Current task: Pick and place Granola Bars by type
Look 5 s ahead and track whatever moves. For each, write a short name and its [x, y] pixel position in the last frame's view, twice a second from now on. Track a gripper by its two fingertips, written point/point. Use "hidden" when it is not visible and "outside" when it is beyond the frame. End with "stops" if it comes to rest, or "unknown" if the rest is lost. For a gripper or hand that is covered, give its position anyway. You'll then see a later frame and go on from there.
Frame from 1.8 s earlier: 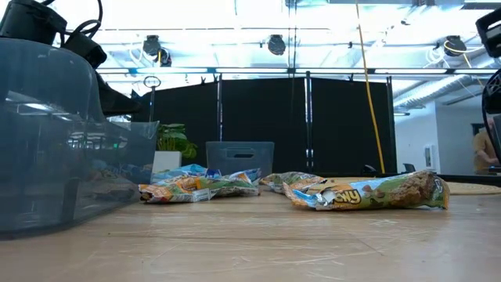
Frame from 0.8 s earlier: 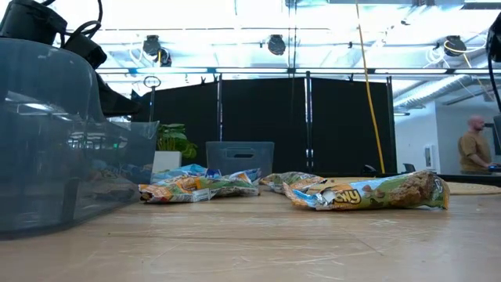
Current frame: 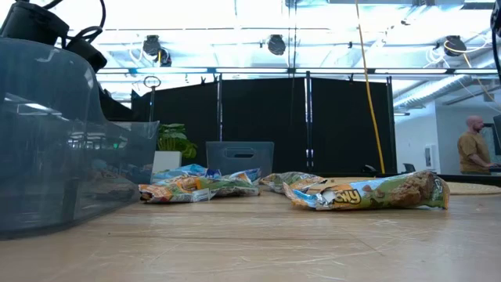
robot's left gripper: [141, 118]/[139, 117] [140, 121]/[137, 120] [140, 120]/[138, 119] [140, 120]/[138, 119] [142, 114]/[140, 112] [143, 112]/[141, 110] [143, 112]/[141, 110] [144, 109]/[142, 107] [146, 101]/[144, 99] stops
robot's right gripper: outside outside outside outside outside outside outside [477, 8]/[460, 27] [477, 2]/[457, 20] outside/[445, 14] [436, 21]/[424, 33]

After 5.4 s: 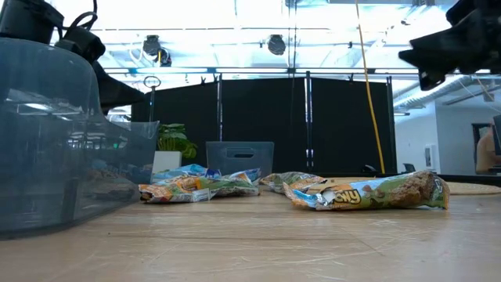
blue and orange granola bar: [182, 173] [182, 173] [182, 173] [182, 173] [182, 173] [182, 173] [182, 173] [182, 173] [183, 169] [184, 161] [185, 153]
robot's left gripper: [147, 98]/[145, 96] [146, 99]/[145, 97] [146, 103]/[144, 100] [146, 103]/[145, 101] [152, 108]/[153, 105] [170, 106]/[176, 99] [190, 118]/[195, 116] [183, 152]/[187, 156] [179, 174]/[182, 177] [180, 176]/[183, 178] [182, 170]/[183, 170]
robot's right gripper: [410, 38]/[401, 48] [392, 56]/[387, 63] [384, 74]/[380, 80] [381, 81]/[379, 85] stops

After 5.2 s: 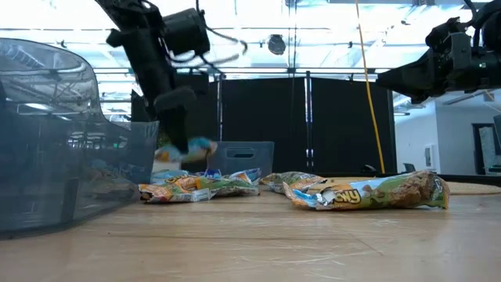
blue and orange granola bar: [186, 150] [208, 98] [233, 68] [234, 84] [242, 121] [240, 137] [239, 154] [237, 171] stops
robot's left gripper: [187, 151]/[187, 151] [217, 95]/[217, 95] [236, 66]/[236, 66] [237, 81]/[237, 81] [246, 121]/[246, 121] [248, 139]/[248, 139] [247, 141]/[249, 140] [247, 138]/[250, 136] [228, 60]/[228, 59] [187, 68]/[187, 67] [183, 109]/[182, 108]

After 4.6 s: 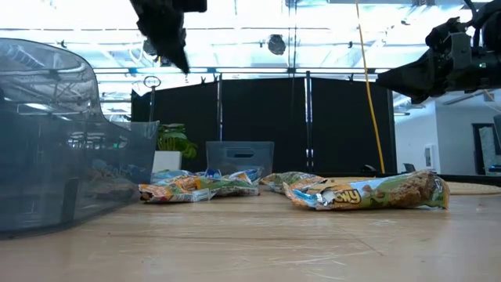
green and orange granola bar: [199, 189] [199, 189] [199, 189] [199, 189] [199, 189] [199, 189] [198, 187] [202, 185] [208, 180] [225, 141] [239, 107]
robot's left gripper: [187, 74]/[187, 73] [181, 120]/[180, 119] [180, 151]/[178, 152] [189, 151]/[186, 148] [207, 140]/[207, 126] [207, 145]/[208, 132] [204, 185]/[204, 177] [207, 191]/[210, 187] [210, 189]/[210, 189] [221, 159]/[221, 159] [251, 105]/[251, 105]

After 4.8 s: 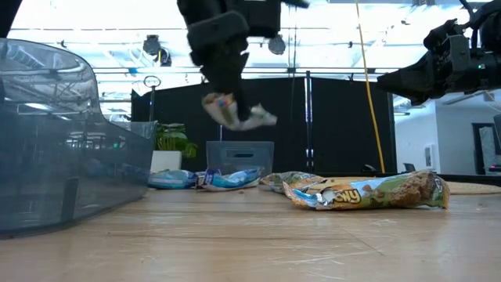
green and orange granola bar: [237, 114] [243, 97] [222, 70] [189, 41] [153, 4] hidden [153, 69] [127, 98] [141, 79] [191, 43] [224, 76]
robot's left gripper: [244, 116]/[244, 116] [246, 97]/[246, 97] [232, 61]/[232, 61] [202, 66]/[202, 66] outside outside [156, 70]/[156, 70] [140, 102]/[140, 102] [131, 106]/[131, 106] [203, 31]/[203, 31] [235, 71]/[235, 71]

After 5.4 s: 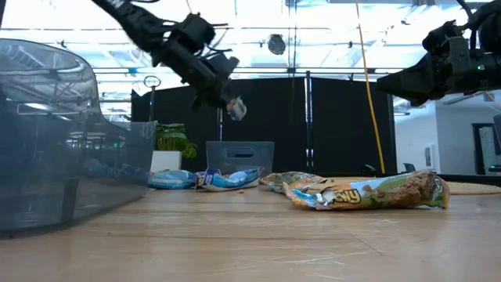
green and orange granola bar: [236, 108] [239, 126] [243, 143] [247, 161] [245, 167] stops
robot's left gripper: [242, 111]/[242, 111] [246, 143]/[246, 143] [248, 147]/[248, 147] [247, 147]/[251, 146] [248, 99]/[255, 92] [246, 29]/[242, 14] [212, 54]/[208, 45] [156, 53]/[151, 46] [140, 80]/[135, 74] [140, 95]/[136, 90] [140, 94]/[136, 89]
robot's right gripper: [380, 86]/[378, 90] [380, 86]/[378, 90] [380, 86]/[378, 90] [380, 86]/[378, 90] [380, 86]/[378, 90] [380, 86]/[378, 90] [380, 86]/[378, 90] [380, 85]/[377, 88] [379, 77]/[376, 80] [377, 61]/[375, 71] [384, 28]/[378, 41]

